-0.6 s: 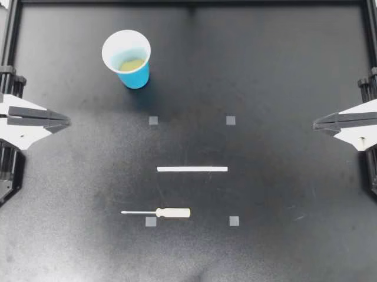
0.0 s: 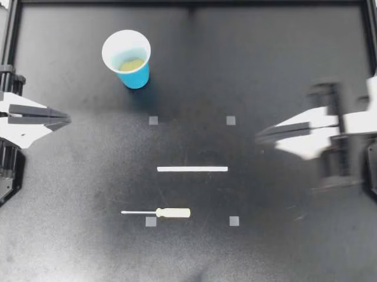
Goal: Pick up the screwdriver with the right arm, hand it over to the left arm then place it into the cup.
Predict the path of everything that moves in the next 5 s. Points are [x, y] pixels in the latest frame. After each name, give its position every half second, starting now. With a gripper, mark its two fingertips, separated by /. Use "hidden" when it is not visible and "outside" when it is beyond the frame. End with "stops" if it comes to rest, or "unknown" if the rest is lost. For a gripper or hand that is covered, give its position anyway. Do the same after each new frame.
yellow-handled screwdriver: [157, 213] [157, 213] [157, 213] [157, 213] [157, 213] [155, 205] [148, 184] [141, 164] [131, 149] [118, 140] [119, 140]
robot's left gripper: [60, 118]/[59, 123] [62, 121]/[62, 126] [62, 124]/[62, 129] [61, 125]/[60, 130] [60, 125]/[60, 130] [60, 124]/[60, 130] [68, 109]/[66, 154] [80, 110]/[77, 154] [85, 111]/[80, 155] [100, 111]/[97, 151] [99, 130]/[99, 132]
robot's right gripper: [262, 136]/[262, 135] [188, 179]/[188, 174] [162, 212]/[164, 182] [161, 224]/[163, 195] [162, 224]/[164, 196] [164, 217]/[165, 207] [165, 214]/[165, 209] [153, 185]/[154, 179] [139, 146]/[140, 140] [128, 144]/[128, 138] [128, 144]/[128, 138]

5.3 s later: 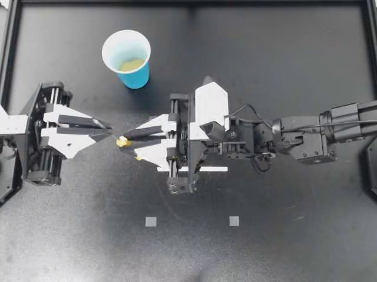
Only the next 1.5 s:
yellow-handled screwdriver: [119, 140] [120, 139] [109, 78] [110, 44]
robot's left gripper: [101, 130]/[101, 132] [103, 131]/[102, 133] [92, 64]/[93, 65] [99, 35]/[100, 36]
robot's right gripper: [128, 146]/[128, 137] [141, 159]/[144, 120] [187, 150]/[187, 108] [186, 150]/[186, 108]

